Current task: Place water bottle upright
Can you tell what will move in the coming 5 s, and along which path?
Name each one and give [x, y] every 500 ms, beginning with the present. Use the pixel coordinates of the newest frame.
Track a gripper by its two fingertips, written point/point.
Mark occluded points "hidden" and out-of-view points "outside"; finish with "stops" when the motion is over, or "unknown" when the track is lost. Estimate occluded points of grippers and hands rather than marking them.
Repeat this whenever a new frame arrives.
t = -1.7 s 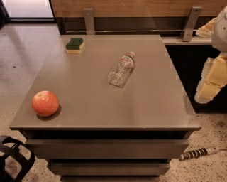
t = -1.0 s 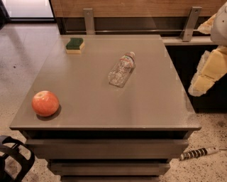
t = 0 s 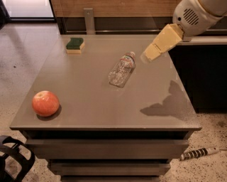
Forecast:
robot gripper: [143, 60]/[182, 31] [137, 53]/[182, 34] [130, 45]/[181, 37] [123, 42]/[179, 39] [117, 45]/[172, 42] [113, 47]/[167, 47] [108, 49]/[162, 52] [106, 50]/[158, 56] [105, 50]/[156, 59] [105, 52]/[154, 62] [106, 54]/[153, 66]

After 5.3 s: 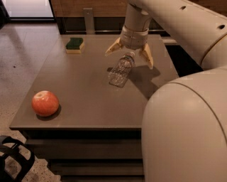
clear plastic water bottle: [122, 69] [122, 68] [122, 68] [122, 67] [121, 67] [121, 67] [122, 66] [131, 60] [139, 53] [146, 47] [150, 41]
robot gripper: [106, 55]/[151, 69] [109, 59]/[144, 69] [112, 62]/[137, 70] [114, 64]/[132, 71] [115, 64]/[130, 71] [115, 64]/[130, 71] [115, 64]/[131, 70] [123, 56]/[139, 63] [132, 49]/[146, 56] [139, 42]/[152, 51] [143, 37]/[153, 45]

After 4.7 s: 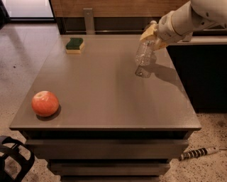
clear plastic water bottle: [148, 44] [151, 39] [153, 33] [153, 30] [153, 28] [151, 29] [150, 30] [148, 32] [144, 38] [142, 43] [142, 47]
robot gripper: [140, 41]/[153, 49] [144, 36]/[153, 42] [146, 32]/[153, 36] [146, 30]/[152, 33] [145, 30]/[151, 31] [145, 32]/[151, 31] [144, 35]/[150, 31] [143, 39]/[148, 32] [140, 45]/[145, 36] [137, 51]/[143, 40] [137, 54]/[143, 44]

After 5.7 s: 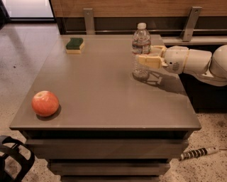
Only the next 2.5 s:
clear plastic water bottle: [141, 53] [141, 55] [141, 57] stops
robot gripper: [136, 59]/[143, 49] [136, 61]/[144, 51] [136, 63]/[144, 53] [136, 65]/[144, 54] [135, 65]/[142, 53] [133, 75]/[144, 48]

